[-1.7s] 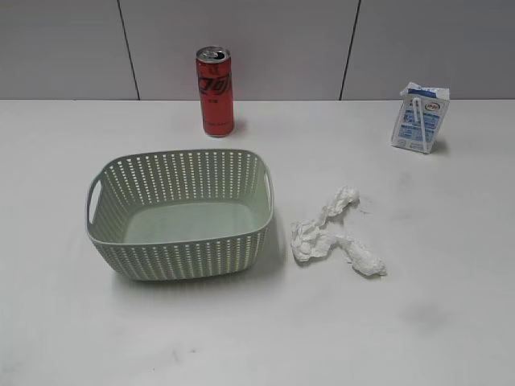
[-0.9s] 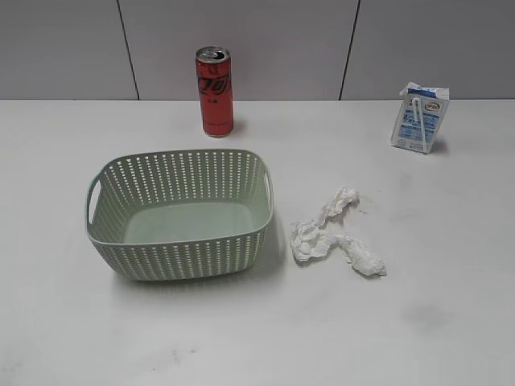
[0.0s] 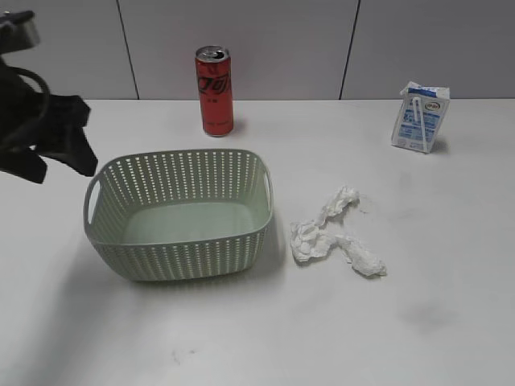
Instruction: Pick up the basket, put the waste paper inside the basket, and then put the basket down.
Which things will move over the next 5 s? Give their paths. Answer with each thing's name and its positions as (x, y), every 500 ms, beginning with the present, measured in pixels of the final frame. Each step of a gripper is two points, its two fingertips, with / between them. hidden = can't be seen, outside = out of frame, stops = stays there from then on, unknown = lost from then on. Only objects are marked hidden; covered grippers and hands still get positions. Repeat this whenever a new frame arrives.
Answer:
green perforated plastic basket: (180, 213) (176, 216) (173, 219) (153, 190) (132, 196) (128, 206) stops
crumpled white paper strip: (361, 256) (361, 256) (361, 256) (361, 256) (361, 256) (356, 237) (347, 208) (313, 170) (158, 141) (153, 244) (154, 244)
twisted white paper strip: (339, 205) (339, 205) (339, 205) (339, 205) (339, 205) (339, 205) (339, 205) (339, 205) (339, 205) (339, 205) (318, 203)
robot's left gripper: (44, 174)/(86, 174) (92, 210)/(127, 210) (106, 223)/(108, 223) (81, 180)/(81, 180) (51, 208)/(51, 208) (52, 205)/(52, 205) (52, 205)/(52, 205) (51, 205)/(51, 205) (51, 207)/(51, 207) (50, 207)/(50, 207) (53, 203)/(53, 203)
robot's right gripper: outside outside outside outside (513, 288)/outside (361, 258)/(387, 234) (354, 273)/(364, 264) (318, 178)/(320, 175) (149, 168)/(183, 139) (307, 104)/(349, 100) (320, 201)/(355, 208)

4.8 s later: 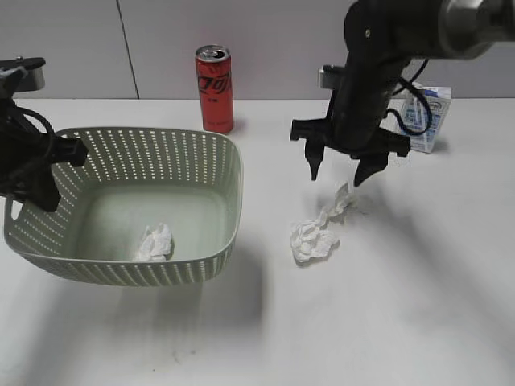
green perforated plastic basket: (127, 206) (128, 205) (128, 205) (129, 204) (78, 217) (75, 217) (112, 201) (150, 184) (186, 173) (207, 188) (213, 192)
crumpled white paper strip: (154, 244) (155, 244) (155, 244) (157, 245) (103, 254) (99, 254) (131, 238) (165, 220) (195, 207) (204, 216) (207, 218)
twisted white paper strip: (339, 205) (273, 199) (208, 193) (166, 212) (121, 235) (117, 235) (146, 218) (176, 200) (202, 188) (212, 199) (215, 203)
crumpled white paper ball: (312, 241) (312, 241) (312, 241) (312, 241) (312, 241) (310, 244) (283, 229) (254, 214) (232, 203) (247, 219) (251, 223)
robot's left gripper: (51, 205)/(51, 205) (54, 200)/(54, 200) (53, 201)/(53, 201) (52, 205)/(52, 205) outside outside (17, 206)/(17, 206) (52, 206)/(52, 206) (127, 178)/(127, 178) (128, 180)/(171, 180) outside/(25, 64)
robot's right gripper: (316, 174)/(352, 180) (334, 210)/(343, 212) (229, 69)/(230, 68) (163, 163)/(194, 125) (289, 171)/(320, 148) (297, 252)/(323, 236) (248, 99)/(249, 99) (152, 140)/(187, 106) (400, 82)/(441, 69) outside outside

